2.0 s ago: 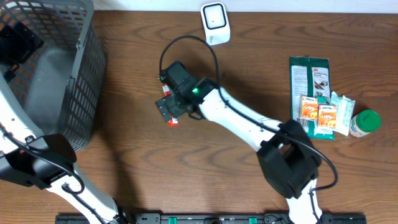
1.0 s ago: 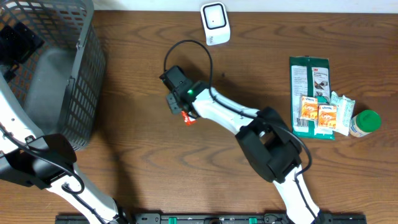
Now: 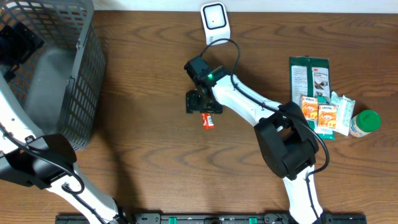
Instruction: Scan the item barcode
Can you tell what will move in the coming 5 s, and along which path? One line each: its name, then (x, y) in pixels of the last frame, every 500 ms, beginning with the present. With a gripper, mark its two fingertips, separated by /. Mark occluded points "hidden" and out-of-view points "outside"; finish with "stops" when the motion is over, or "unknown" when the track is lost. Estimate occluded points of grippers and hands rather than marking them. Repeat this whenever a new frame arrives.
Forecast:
red stick sachet: (205, 107) (201, 108) (201, 108) (201, 108) (201, 108) (201, 108) (200, 108) (198, 109) (195, 107) (193, 105) (192, 105)
robot's right gripper: (189, 109)/(208, 111) (185, 104)/(207, 116) (184, 92)/(205, 101) (191, 96)/(208, 93) (198, 76)/(212, 74) (211, 104)/(211, 104) (213, 123)/(213, 122) (180, 124)/(181, 124) (170, 111)/(175, 109) (196, 93)/(202, 85) (193, 76)/(193, 76)

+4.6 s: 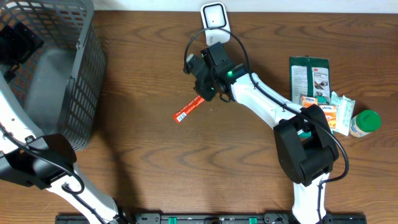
red stick sachet: (192, 105) (192, 105) (193, 109) (194, 121) (194, 121) (194, 121) (194, 121) (194, 121) (193, 121) (195, 115) (206, 86)
robot's right gripper: (197, 84)/(198, 82) (193, 81)/(194, 80) (200, 97)/(200, 97) (202, 121)/(203, 120) (199, 114)/(218, 104) (203, 122)/(213, 116) (198, 126)/(205, 124) (198, 128)/(204, 126) (197, 128)/(203, 126) (200, 125)/(200, 125) (220, 89)/(220, 89)

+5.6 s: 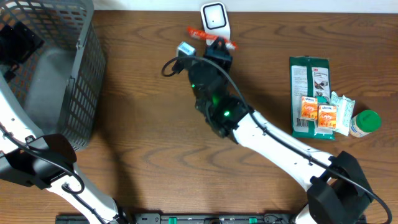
red stick sachet: (212, 38) hidden hidden (228, 10) (225, 11) (220, 13) (217, 20) (218, 22) (220, 21) hidden (314, 85)
robot's right gripper: (221, 40)/(221, 40) outside outside (234, 11)/(234, 11) (230, 25)/(230, 25) (221, 24)/(221, 24) (218, 31)/(218, 31) (218, 33)/(218, 33) (228, 25)/(228, 25) (289, 43)/(289, 43) (313, 80)/(331, 85)

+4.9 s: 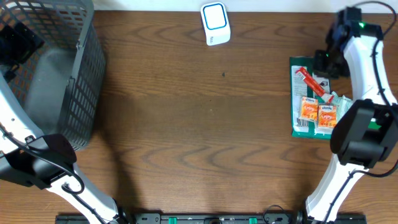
robot's right gripper: (317, 76)/(325, 78) (308, 81)/(336, 89) (308, 81)/(336, 89) (308, 81)/(336, 89) (308, 81)/(336, 89) (308, 81)/(336, 89) (308, 81)/(336, 89) (300, 68)/(331, 75) (298, 55)/(341, 52) (343, 119)/outside (329, 161)/(377, 155)

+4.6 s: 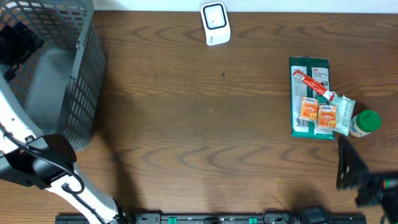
robot's left gripper: (13, 70)/(39, 44) (13, 70)/(39, 44) (13, 70)/(39, 44) (13, 70)/(39, 44) (13, 70)/(39, 44) (13, 70)/(39, 44) (13, 70)/(39, 44) (14, 70)/(40, 44) (7, 54)/(48, 28) (76, 118)/(116, 103) (70, 131)/(109, 119)
robot's right gripper: (342, 133)/(397, 128) (329, 158)/(377, 152) (318, 127)/(367, 122) (298, 120)/(339, 117) (282, 128)/(316, 125) stops

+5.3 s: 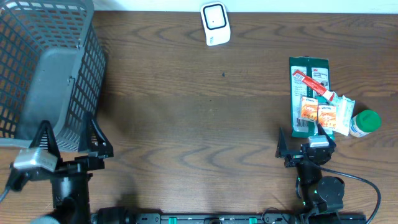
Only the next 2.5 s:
robot's left gripper: (51, 120)/(97, 115) (58, 126)/(103, 127) (82, 122)/(117, 119) (94, 131)/(127, 127) stops

